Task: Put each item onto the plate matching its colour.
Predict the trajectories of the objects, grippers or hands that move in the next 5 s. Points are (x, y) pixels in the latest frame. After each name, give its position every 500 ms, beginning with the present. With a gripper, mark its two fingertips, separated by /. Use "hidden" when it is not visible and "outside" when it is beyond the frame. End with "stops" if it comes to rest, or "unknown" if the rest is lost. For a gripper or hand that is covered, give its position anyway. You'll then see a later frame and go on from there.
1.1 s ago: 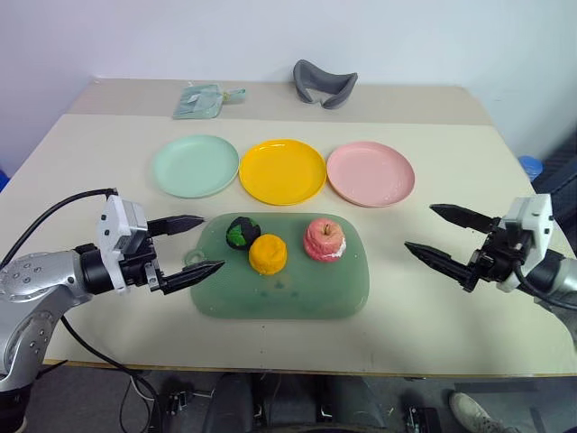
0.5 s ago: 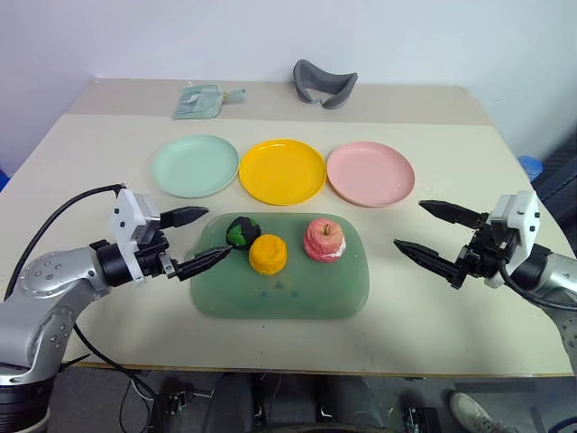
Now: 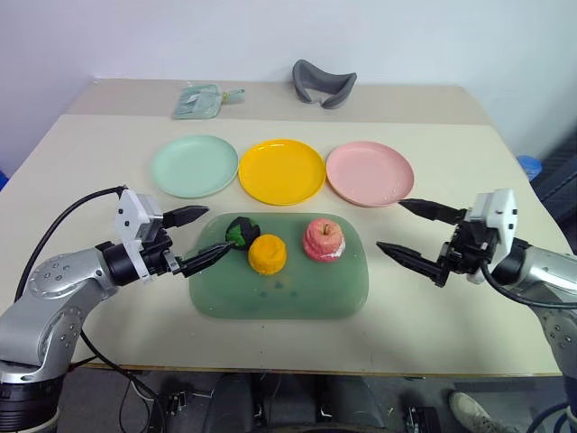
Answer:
black and green ball: (243, 233) (243, 233) (243, 233) (243, 233) (239, 225) (219, 189) (200, 153) (190, 154) (186, 163) stops
left gripper: (209, 209)/(234, 243) (208, 200)/(224, 237) (222, 202)/(228, 239) (236, 209)/(236, 244) (242, 210)/(243, 241) (216, 176)/(227, 195) (190, 142)/(211, 149) (174, 145)/(204, 148) (193, 161)/(226, 175) (253, 196)/(270, 231) (276, 226)/(281, 262)
right gripper: (398, 202)/(376, 244) (352, 187)/(343, 237) (338, 177)/(331, 226) (342, 175)/(332, 224) (344, 172)/(331, 222) (337, 158)/(321, 206) (330, 144)/(310, 191) (327, 133)/(301, 175) (339, 150)/(313, 191) (375, 197)/(350, 236) (397, 222)/(369, 261)

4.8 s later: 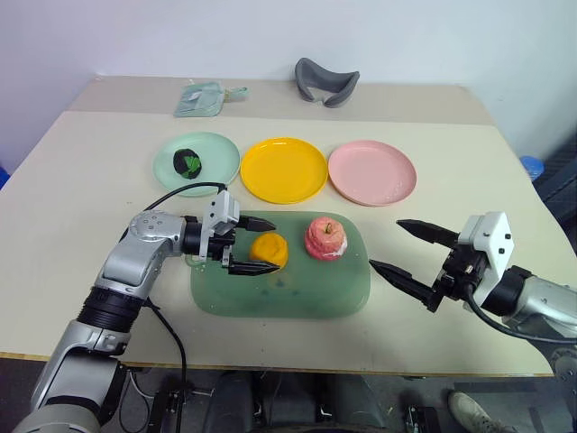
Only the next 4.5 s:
yellow cake-shaped item: (268, 253) (278, 243) (292, 151) (287, 168) (283, 168) (283, 168) (283, 168) (277, 168) stops
pink apple: (325, 239) (333, 239) (333, 239) (333, 239) (329, 238) (329, 225) (329, 211) (367, 169) (377, 160) (379, 162)
left gripper: (276, 227)/(279, 267) (275, 225)/(283, 255) (285, 143)/(307, 157) (279, 152)/(304, 161) (243, 205)/(253, 246) (237, 215)/(248, 259) (232, 224)/(242, 272) (232, 205)/(254, 243) (228, 201)/(254, 235) (225, 203)/(250, 238)
right gripper: (396, 222)/(369, 261) (398, 222)/(370, 262) (390, 192)/(359, 230) (373, 181)/(340, 216) (351, 207)/(326, 241) (345, 199)/(322, 229) (338, 191)/(318, 217) (370, 153)/(353, 169) (384, 144)/(364, 158) (415, 192)/(386, 216)

